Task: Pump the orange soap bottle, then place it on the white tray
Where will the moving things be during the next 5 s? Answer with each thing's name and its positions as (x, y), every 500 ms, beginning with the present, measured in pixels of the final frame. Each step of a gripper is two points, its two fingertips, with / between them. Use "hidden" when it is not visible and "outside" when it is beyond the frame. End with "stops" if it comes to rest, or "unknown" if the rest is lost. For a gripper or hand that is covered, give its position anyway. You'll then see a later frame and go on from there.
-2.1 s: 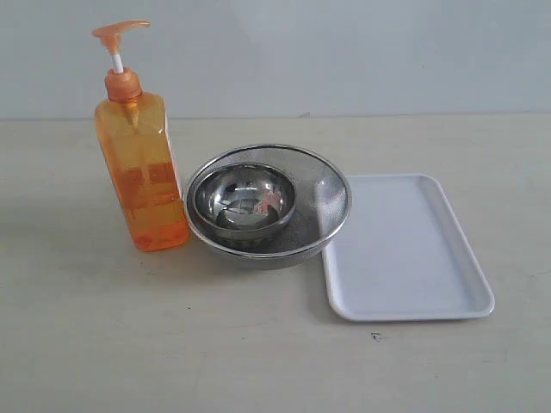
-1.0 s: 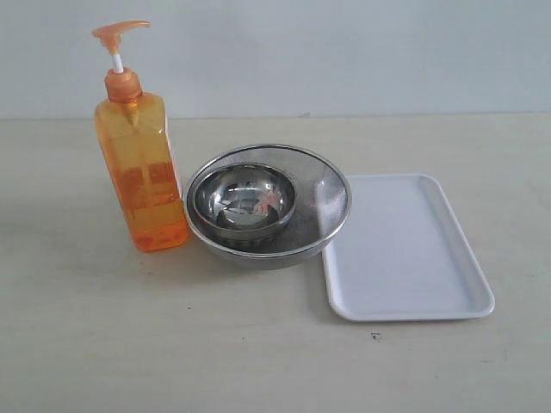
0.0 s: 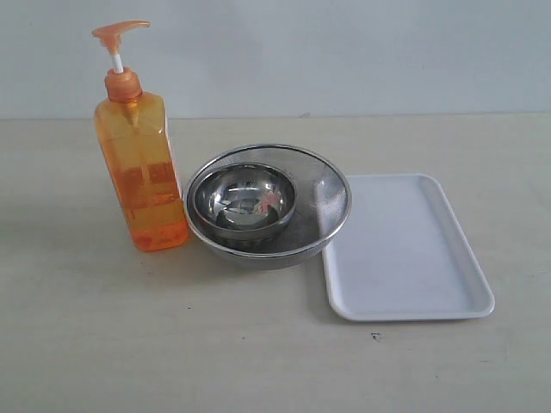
robot's left gripper: outside outside outside outside outside outside outside outside/(22, 125) (41, 116)/(89, 104) (84, 150)/(124, 140) (79, 141)/(126, 124)

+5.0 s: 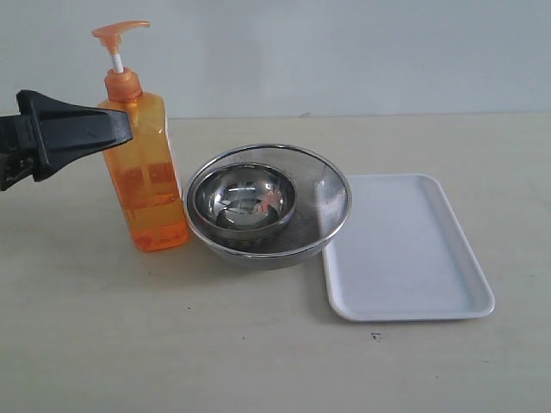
orange soap pump bottle: (140, 159) (140, 159) (140, 159) (140, 159) (142, 158) (145, 156) (155, 155) (160, 157) stops
large steel mesh strainer: (268, 206) (268, 206) (268, 206) (268, 206) (268, 206) (268, 206) (276, 206) (281, 206) stops
small steel bowl: (244, 201) (244, 201) (244, 201) (244, 201) (244, 201) (244, 201) (252, 201) (257, 201) stops
white rectangular tray: (399, 248) (399, 248) (399, 248) (399, 248) (399, 248) (399, 248) (408, 248) (412, 248) stops
robot's left gripper: (79, 141)/(126, 124) (74, 132)/(126, 132) (81, 145)/(150, 176) (90, 162)/(160, 186) (97, 137)/(167, 156) (114, 142)/(181, 155) (130, 141)/(194, 152) stops

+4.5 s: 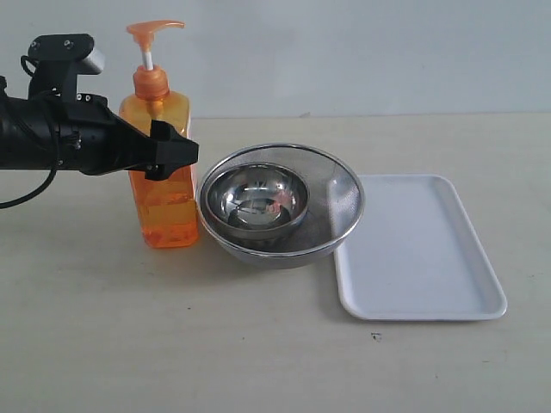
orange soap pump bottle: (160, 157) (160, 157) (159, 157) (158, 157) (156, 157) (155, 157) (153, 157) (149, 160) (145, 162) stops
robot's left gripper: (131, 141)/(196, 152) (131, 141)/(196, 152) (131, 141)/(196, 152) (124, 141)/(190, 153) (124, 141)/(190, 153) (124, 156)/(189, 167) (122, 166)/(187, 178) (118, 164)/(184, 176) (113, 163)/(180, 174) (116, 165)/(164, 172) (117, 158)/(164, 163)
robot's right gripper: outside outside (484, 63)/(484, 63) (328, 92)/(328, 92) (235, 109)/(235, 109) (201, 125)/(201, 125) (175, 139)/(175, 139) (186, 142)/(186, 142) (257, 58)/(257, 58) outside outside

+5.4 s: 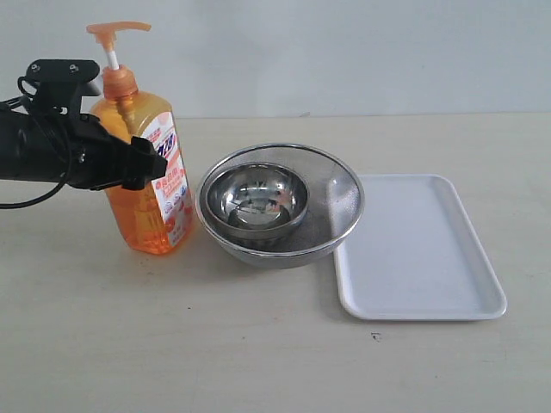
orange soap pump bottle: (141, 162) (116, 164) (122, 150) (136, 143) (153, 157) (159, 155) (163, 158) (167, 161) (170, 163) (169, 163) (164, 163)
robot's left gripper: (115, 158)/(163, 164) (88, 153)/(138, 166) (93, 125)/(142, 150) (108, 111)/(153, 147) (131, 131)/(170, 170) (134, 129)/(175, 167) (137, 137)/(177, 174) (137, 136)/(177, 172) (149, 139)/(187, 176) stops
robot's right gripper: outside (486, 103)/(486, 103) (481, 104)/(481, 104) (479, 92)/(479, 92) (479, 89)/(479, 89) (418, 94)/(418, 94) (373, 1)/(373, 1) (295, 4)/(295, 4) (248, 46)/(248, 46) (237, 57)/(237, 57) (233, 67)/(233, 67)

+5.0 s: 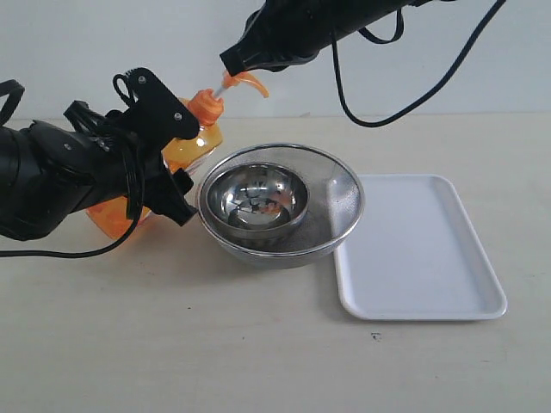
robot's right gripper: (233, 67)/(233, 67) (222, 68)/(222, 68) (220, 69)/(220, 69) (219, 69)/(219, 69) (219, 70)/(219, 70) (221, 71)/(221, 71) (228, 50)/(228, 50) (258, 38)/(258, 38) (243, 65)/(243, 65) (222, 71)/(222, 71) (221, 71)/(221, 71)

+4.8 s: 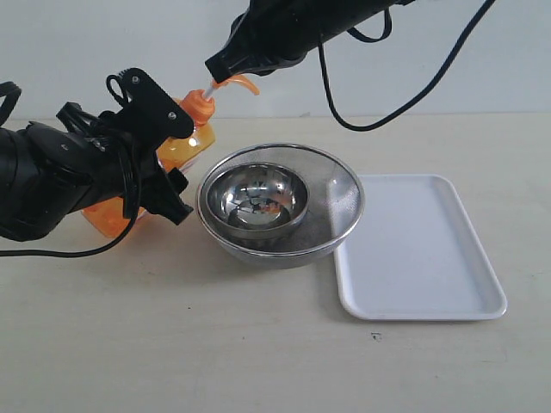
robot's right gripper: (221, 71)/(221, 71) (220, 74)/(220, 74) (212, 77)/(212, 77) (212, 77)/(212, 77) (212, 78)/(212, 78) (238, 23)/(238, 23) outside outside outside outside (491, 181)/(491, 181)

